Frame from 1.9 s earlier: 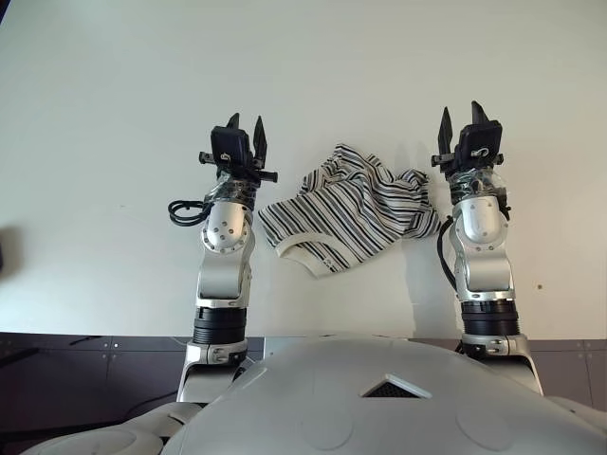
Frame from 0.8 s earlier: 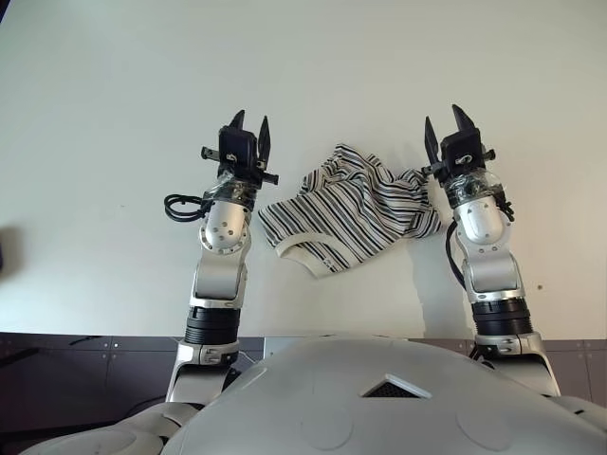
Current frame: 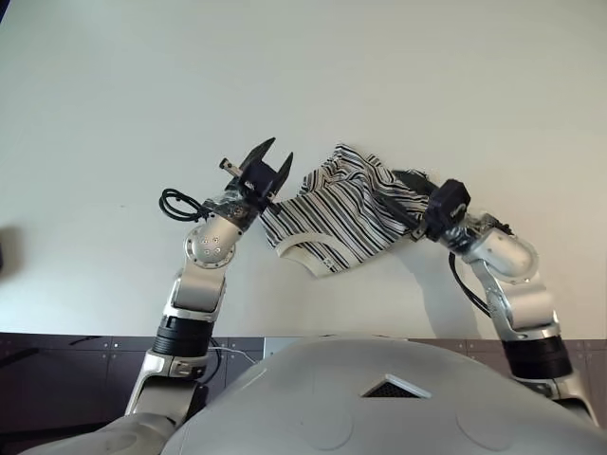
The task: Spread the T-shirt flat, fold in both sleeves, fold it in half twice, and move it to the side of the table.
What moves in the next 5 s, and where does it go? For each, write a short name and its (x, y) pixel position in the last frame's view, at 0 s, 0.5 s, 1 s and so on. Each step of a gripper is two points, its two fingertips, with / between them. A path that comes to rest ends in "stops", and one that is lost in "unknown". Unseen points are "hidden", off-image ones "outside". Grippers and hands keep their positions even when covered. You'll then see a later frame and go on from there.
striped T-shirt: (347, 210) (344, 208) (340, 204) (345, 201) (359, 198) (364, 195) (348, 192) (338, 191) (340, 196) stops
left gripper: (275, 137)/(292, 152) (298, 204)/(306, 223) (298, 201)/(303, 222) (285, 184)/(289, 204) (299, 185)/(304, 205) (321, 183)/(323, 203) (288, 166)/(288, 184) (258, 170)/(259, 189) (283, 233)/(279, 251) (309, 247)/(305, 263) (310, 234)/(303, 250)
right gripper: (392, 171)/(374, 193) (405, 144)/(389, 166) (393, 155)/(379, 178) (381, 185)/(372, 207) (389, 189)/(383, 210) (392, 184)/(386, 206) (394, 187)/(389, 207) (396, 188)/(391, 208) stops

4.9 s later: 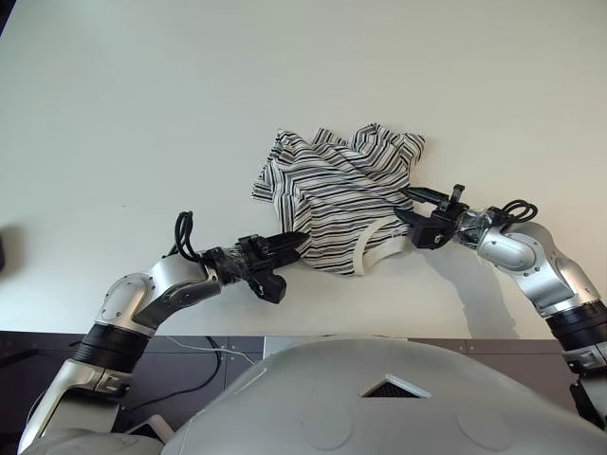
striped T-shirt: (340, 196) (340, 196) (345, 192) (344, 127) (345, 134) (345, 132) (345, 127) (341, 101) (362, 47) (370, 5) (391, 2)
left gripper: (309, 235)/(302, 254) (312, 228)/(309, 232) (319, 219)/(317, 221) (328, 0)/(330, 3) (327, 24)/(328, 29) (321, 24)/(323, 28) (314, 15)/(316, 20) (282, 1)/(284, 5) outside outside outside
right gripper: (399, 190)/(394, 210) (397, 188)/(392, 209) (409, 184)/(397, 204) (399, 200)/(386, 221) (356, 195)/(343, 216) (353, 195)/(347, 204) (365, 193)/(362, 196) (471, 96)/(468, 101) outside outside outside

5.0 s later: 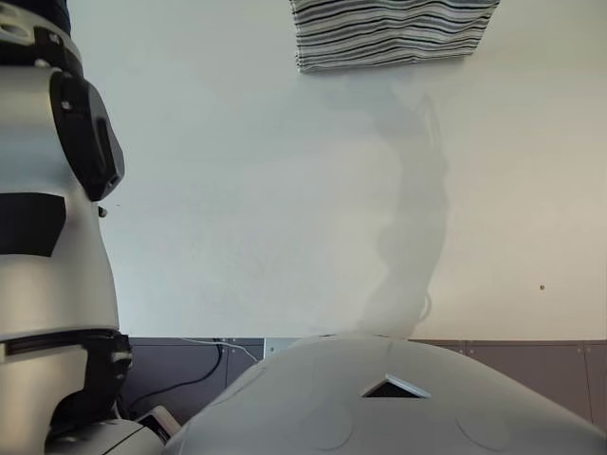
striped T-shirt: (391, 2) (380, 115) (368, 173) (365, 183) (365, 185) (371, 191) (375, 196) (373, 197) (374, 198) stops
left gripper: outside (298, 206)/(296, 209) (284, 241)/(282, 244) (280, 261)/(272, 273) (290, 208)/(287, 227) (307, 184)/(306, 201) (315, 176)/(315, 190) (307, 174)/(307, 189) (296, 175)/(297, 191) (285, 179)/(284, 195) (272, 181)/(271, 196)
right gripper: outside (468, 212)/(468, 218) (445, 220)/(446, 227) (430, 216)/(429, 230) (447, 207)/(443, 220) (474, 218)/(472, 230) (479, 205)/(478, 218) (449, 152)/(447, 165) (438, 136)/(435, 149) (439, 144)/(437, 157) (437, 150)/(436, 161)

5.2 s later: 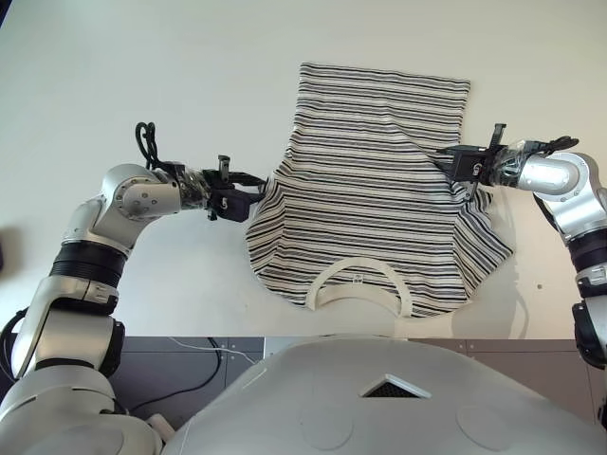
striped T-shirt: (377, 197) (366, 191) stops
left gripper: (267, 181)/(266, 196) (249, 178)/(247, 192) (238, 229)/(240, 252) (240, 183)/(244, 209) (232, 154)/(245, 175) (237, 192)/(242, 212) (232, 173)/(240, 193) (233, 171)/(241, 191) (244, 180)/(248, 200) (252, 211)/(252, 229) (249, 206)/(248, 223)
right gripper: (436, 151)/(434, 162) (429, 142)/(427, 154) (433, 153)/(431, 165) (433, 154)/(431, 167) (437, 153)/(433, 166) (454, 160)/(446, 174) (459, 197)/(454, 211) (458, 208)/(454, 221) (457, 217)/(454, 229) (457, 217)/(454, 229) (455, 228)/(452, 241)

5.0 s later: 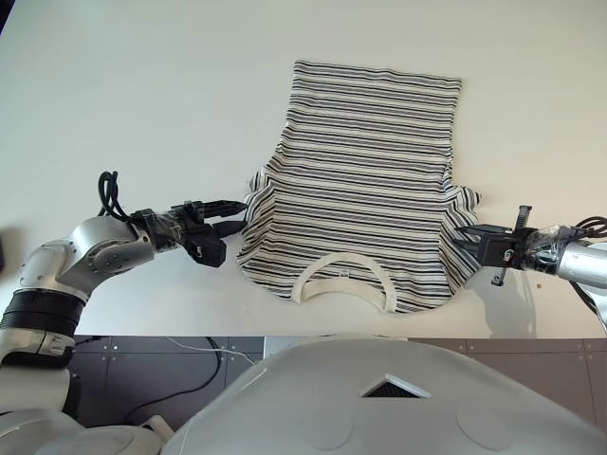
striped T-shirt: (365, 193) (372, 196) (363, 215) (363, 215) (363, 215) (363, 215) (366, 214) (370, 213) stops
left gripper: (249, 206)/(248, 223) (232, 218)/(230, 236) (233, 241)/(231, 261) (220, 221)/(233, 237) (219, 264)/(234, 266) (236, 252)/(239, 255) (261, 247)/(265, 253) (286, 242)/(291, 252) (311, 237)/(318, 250) (287, 208)/(291, 222) (289, 207)/(294, 220)
right gripper: (455, 228)/(452, 241) (489, 217)/(487, 229) (472, 235)/(469, 248) (492, 210)/(484, 221) (512, 177)/(502, 189) (509, 168)/(499, 178) (500, 167)/(490, 178) (491, 167)/(482, 177) (482, 166)/(473, 176) (494, 194)/(485, 204) (513, 248)/(504, 255)

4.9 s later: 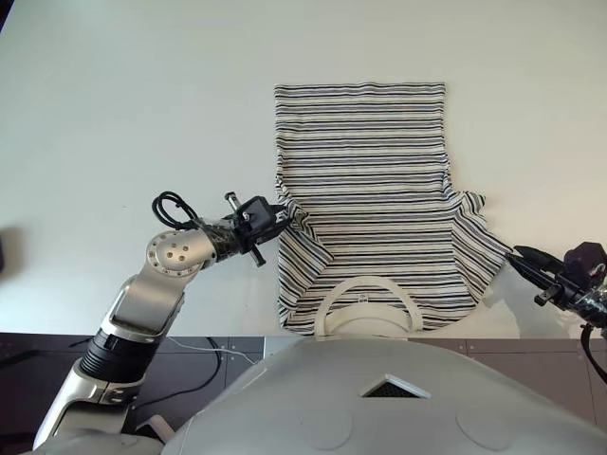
left gripper: (287, 207)/(292, 219) (295, 209)/(301, 222) (294, 213)/(299, 226) (295, 215)/(300, 227) (296, 216)/(301, 227) (287, 244)/(291, 258) (286, 284)/(286, 301) (279, 296)/(274, 314) (283, 292)/(277, 308) (295, 292)/(292, 297) (295, 304)/(293, 307)
right gripper: (514, 246)/(505, 255) (508, 254)/(500, 257) (500, 249)/(497, 252) (467, 242)/(464, 246) (431, 260)/(428, 263) (458, 275)/(453, 282) (486, 272)/(478, 281) (491, 257)/(484, 266) (483, 252)/(476, 260) (478, 251)/(470, 260) (476, 257)/(469, 265)

